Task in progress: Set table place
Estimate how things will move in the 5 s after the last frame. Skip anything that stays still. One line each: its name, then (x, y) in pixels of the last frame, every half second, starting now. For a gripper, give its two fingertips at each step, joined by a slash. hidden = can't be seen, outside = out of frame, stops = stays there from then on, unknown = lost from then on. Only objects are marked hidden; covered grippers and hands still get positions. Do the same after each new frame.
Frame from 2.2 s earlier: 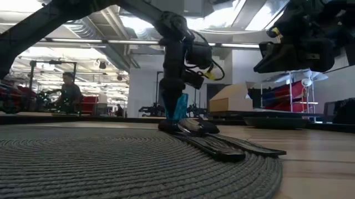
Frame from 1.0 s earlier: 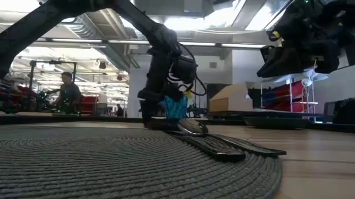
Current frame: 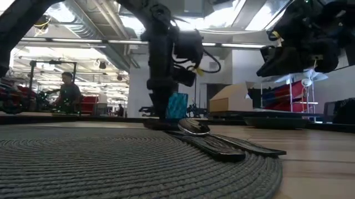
dark folded napkin: (176, 125) (168, 124) (161, 124) (157, 124) (155, 124) (142, 123) (125, 123) (98, 122) (82, 122) stops
metal fork: (177, 122) (169, 121) (160, 121) (156, 121) (155, 121) (143, 121) (127, 121) (103, 120) (89, 120) stops
left gripper: (163, 122)/(162, 120) (146, 123)/(145, 121) (129, 124)/(129, 122) (126, 124)/(126, 122) (133, 123)/(132, 121) (127, 123)/(127, 121) (113, 123)/(113, 121) (86, 123)/(85, 121) (73, 119)/(73, 117) (100, 102)/(99, 100) (114, 111)/(112, 110)

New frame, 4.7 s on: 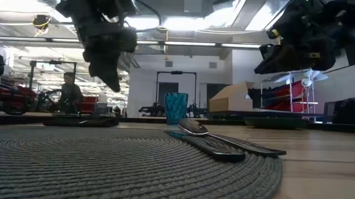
round grey woven placemat: (130, 163) (130, 163) (134, 163) (138, 163) (138, 163) (138, 163) (139, 163) (148, 163) (159, 162) (173, 160) (200, 154)
metal spoon: (227, 138) (227, 138) (233, 139) (241, 140) (241, 140) (241, 140) (242, 140) (256, 139) (282, 140) (295, 140) (303, 138)
metal table knife: (209, 146) (209, 146) (212, 147) (217, 148) (217, 148) (218, 148) (219, 148) (234, 147) (258, 146) (275, 144) (287, 142)
left gripper: (118, 92)/(116, 91) (112, 124)/(110, 122) (122, 131)/(120, 130) (146, 122)/(144, 121) (131, 102)/(129, 101) (68, 123)/(69, 121) (6, 143)/(10, 140) (43, 139)/(47, 138) (81, 138)/(84, 137) (99, 138)/(101, 136) (116, 136)/(118, 135)
right gripper: (254, 71)/(258, 74) (253, 69)/(257, 71) (254, 71)/(258, 73) (256, 73)/(260, 75) (256, 82)/(260, 85) (246, 102)/(250, 104) (236, 122)/(240, 123) (242, 137)/(247, 139) (271, 140)/(276, 142) (285, 138)/(290, 140) (295, 137)/(300, 138)

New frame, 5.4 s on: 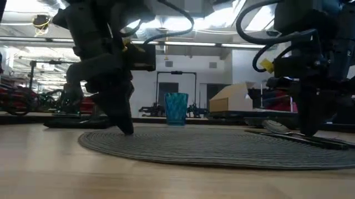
dark folded napkin: (82, 122) (82, 122) (82, 122) (82, 122) (81, 123) (79, 123) (70, 124) (58, 125) (54, 126) (50, 127) (49, 127)
metal fork: (89, 120) (89, 120) (89, 120) (89, 120) (88, 120) (87, 121) (78, 122) (69, 123) (65, 123) (60, 123) (59, 123)
left gripper: (129, 135)/(130, 134) (128, 134)/(130, 133) (128, 133)/(129, 131) (123, 121)/(125, 119) (107, 116)/(108, 115) (84, 122)/(85, 121) (72, 124)/(74, 123) (64, 127)/(67, 125) (64, 125)/(66, 124) (63, 124)/(66, 122) (76, 117)/(78, 116)
right gripper: (304, 135)/(309, 137) (303, 127)/(308, 128) (303, 118)/(307, 120) (299, 114)/(303, 115) (293, 113)/(296, 114) (287, 112)/(290, 113) (287, 112)/(290, 113) (287, 112)/(290, 113) (287, 112)/(290, 113) (287, 112)/(290, 113) (272, 103)/(275, 104)

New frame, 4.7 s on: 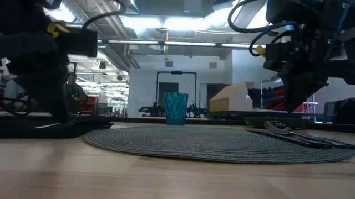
dark green plate: (276, 123) (276, 123) (276, 123) (276, 123) (276, 123) (276, 123) (276, 123) (276, 123) (275, 122) (269, 120) (263, 118)
left gripper: (63, 123)/(65, 122) (83, 119)/(85, 117) (101, 123)/(103, 121) (92, 121)/(93, 119) (99, 112)/(101, 111) (107, 104)/(109, 103) (115, 96)/(117, 95) (118, 96)/(120, 94) (121, 96)/(122, 94) stops
right gripper: (287, 112)/(290, 113) (268, 101)/(271, 102) (258, 96)/(261, 97) (257, 96)/(260, 97) (260, 99)/(264, 98) (262, 102)/(268, 100) (264, 105)/(272, 102) (267, 114)/(275, 113) (270, 121)/(276, 122) (269, 121)/(275, 122) (268, 120)/(273, 122)

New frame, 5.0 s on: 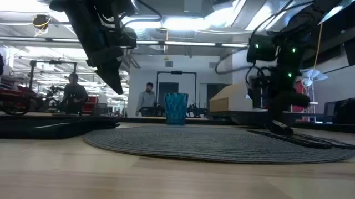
dark green plate: (263, 118) (233, 92) (212, 84) (205, 99) (200, 101) (197, 108) (195, 119) (194, 123) stops
left gripper: (121, 96)/(123, 94) (122, 95)/(123, 94) (122, 95)/(123, 94) (121, 97)/(122, 95) (123, 97)/(124, 95) (124, 97)/(125, 95) (124, 97)/(125, 96) (125, 98)/(126, 96) (139, 94)/(140, 92) (150, 97)/(152, 95) (152, 98)/(154, 96)
right gripper: (268, 120)/(273, 122) (247, 91)/(250, 93) (234, 80)/(238, 82) (231, 96)/(235, 99) (225, 93)/(229, 96) (224, 97)/(231, 99) (225, 105)/(236, 105) (217, 94)/(225, 94) (200, 84)/(204, 87) (191, 92)/(194, 95) (181, 88)/(185, 91)

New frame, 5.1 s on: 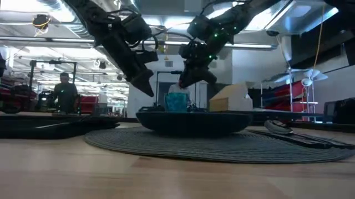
blue translucent cup: (176, 109) (176, 109) (180, 104) (217, 100) (241, 99) (247, 103) (251, 106) stops
left gripper: (152, 98)/(154, 96) (151, 98)/(153, 96) (150, 98)/(152, 96) (148, 100)/(150, 98) (147, 101)/(149, 99) (147, 101)/(149, 99) (146, 102)/(148, 100) (144, 101)/(146, 99) (139, 91)/(141, 88) (129, 73)/(131, 70) (123, 62)/(125, 59)
right gripper: (179, 86)/(183, 89) (181, 97)/(186, 99) (185, 97)/(187, 98) (222, 86)/(224, 87) (247, 81)/(249, 82) (253, 85)/(255, 86) (257, 88)/(262, 88) (257, 85)/(265, 84) (260, 76)/(268, 75) (269, 65)/(274, 66) (275, 59)/(278, 61)

